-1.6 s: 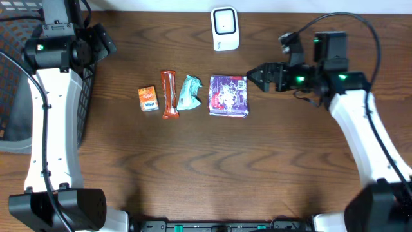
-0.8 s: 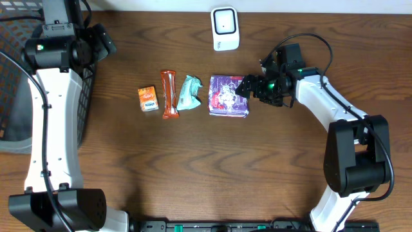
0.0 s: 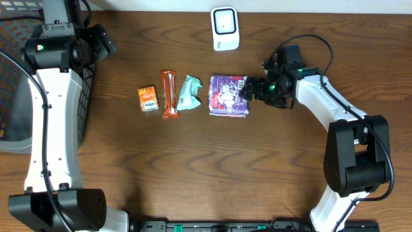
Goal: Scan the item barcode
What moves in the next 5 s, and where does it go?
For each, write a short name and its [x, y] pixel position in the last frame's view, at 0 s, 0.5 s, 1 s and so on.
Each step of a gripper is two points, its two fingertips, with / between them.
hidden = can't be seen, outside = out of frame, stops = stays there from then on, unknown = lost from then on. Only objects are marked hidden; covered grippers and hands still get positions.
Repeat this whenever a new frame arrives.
purple and red soft package: [229, 96] [229, 96] [232, 96] [255, 92] [255, 92] [255, 92] [255, 92] [254, 92] [267, 86] [282, 77] [276, 74]
robot's right gripper: [240, 95]/[263, 101] [237, 103]/[252, 106] [246, 105]/[246, 105] [285, 88]/[285, 88] [273, 87]/[291, 86] [273, 84]/[293, 86] [265, 96]/[280, 97] [268, 100]/[268, 100] [277, 84]/[277, 84] [296, 81]/[296, 81] [271, 84]/[279, 83]

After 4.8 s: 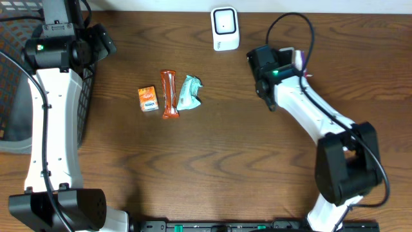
purple and red soft package: [290, 68] [256, 84] [256, 84] [256, 84] [255, 84] [254, 84] [250, 84] [249, 60] [242, 17] [225, 10] [232, 20]
robot's right gripper: [294, 83]/[294, 83] [229, 87]/[244, 84] [250, 60]/[279, 60] [278, 60]/[302, 66] [269, 75]/[287, 81] [252, 81]/[270, 86] [255, 88]/[256, 89] [254, 64]/[255, 64] [243, 17]/[243, 17] [231, 15]/[231, 15] [237, 25]/[237, 26]

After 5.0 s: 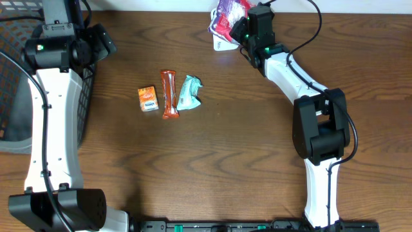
purple and red soft package: [232, 20] [274, 8] [322, 31] [366, 52] [367, 52] [367, 52] hidden [367, 52] stops
robot's right gripper: [237, 25]/[237, 26] [288, 10]/[289, 10] [369, 42]/[369, 42] [372, 29]/[377, 53] [356, 17]/[367, 41] [324, 35]/[345, 50] [268, 57]/[291, 61] [231, 59]/[255, 54] [215, 65]/[242, 55] [201, 78]/[226, 75] [189, 84]/[213, 82]

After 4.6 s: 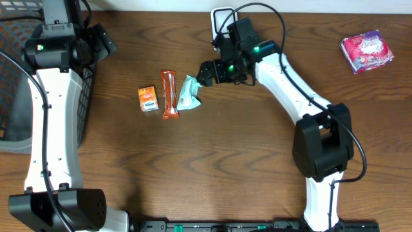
small teal packet: [189, 93] [189, 93] [189, 93] [189, 93] [193, 93] [200, 93] [198, 95] [198, 95] [200, 94] [216, 91] [247, 88]
robot's right gripper: [196, 79]/[220, 76] [189, 85]/[213, 84] [189, 83]/[209, 84] [187, 93]/[197, 95] [190, 93]/[190, 93] [214, 86]/[214, 86] [204, 78]/[222, 76] [192, 90]/[211, 90] [196, 93]/[196, 93] [215, 87]/[216, 87] [249, 82]/[249, 82]

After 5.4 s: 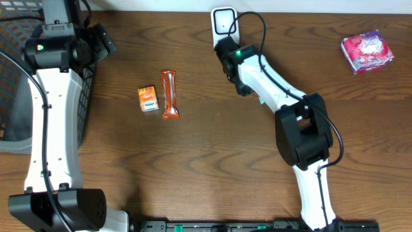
small teal packet: [255, 90] [251, 91] [247, 93] [244, 95] [244, 95] [244, 95] [244, 95] [244, 95] [243, 91] [241, 83] [238, 75]
robot's right gripper: [261, 84]/[261, 84] [238, 94]/[254, 87] [214, 85]/[235, 76] [239, 76]/[255, 74] [238, 83]/[256, 78] [242, 82]/[261, 76] [250, 80]/[273, 75] [244, 85]/[261, 79] [239, 99]/[251, 95] [238, 99]/[242, 98] [238, 83]/[238, 83]

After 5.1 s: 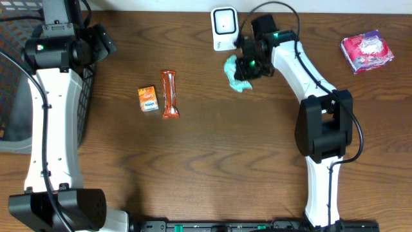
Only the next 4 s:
small teal packet: [238, 73] [237, 50] [236, 26] [276, 35] [353, 64] [376, 76] [370, 84] [382, 87] [385, 87]
robot's right gripper: [237, 75]/[237, 75] [231, 25]/[232, 25] [226, 20]/[227, 20] [290, 33]/[291, 33] [363, 65]/[364, 65] [387, 71]/[387, 72] [370, 66]/[381, 82] [356, 54]/[371, 70] [290, 33]/[309, 46]

